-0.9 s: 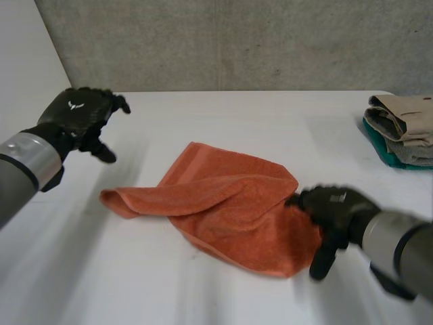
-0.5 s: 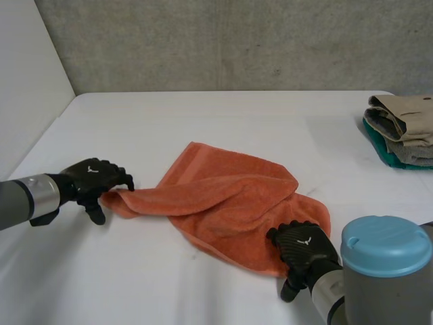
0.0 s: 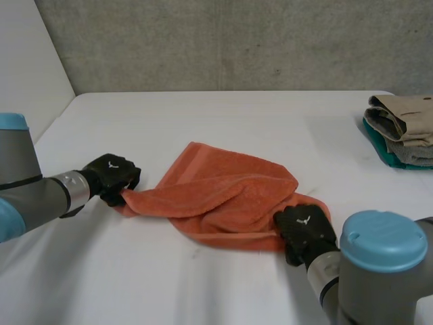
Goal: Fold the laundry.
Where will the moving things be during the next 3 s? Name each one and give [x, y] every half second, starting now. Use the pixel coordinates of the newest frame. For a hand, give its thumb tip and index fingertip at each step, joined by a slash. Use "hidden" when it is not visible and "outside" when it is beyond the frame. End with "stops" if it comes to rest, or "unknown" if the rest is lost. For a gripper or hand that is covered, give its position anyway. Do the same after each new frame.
orange towel: [231, 199] [216, 44] [229, 120] [235, 152] [227, 184] [224, 121] [223, 74]
left black-gloved robot hand: [122, 202]/[131, 189] outside [93, 153]/[98, 139] [92, 157]/[97, 142] [65, 170]/[72, 156] outside [85, 82]/[88, 69]
right black-gloved robot hand: [290, 254]/[279, 231] outside [331, 183]/[325, 169] [350, 183]/[345, 170] [401, 183]/[395, 171] outside [355, 89]/[349, 72]

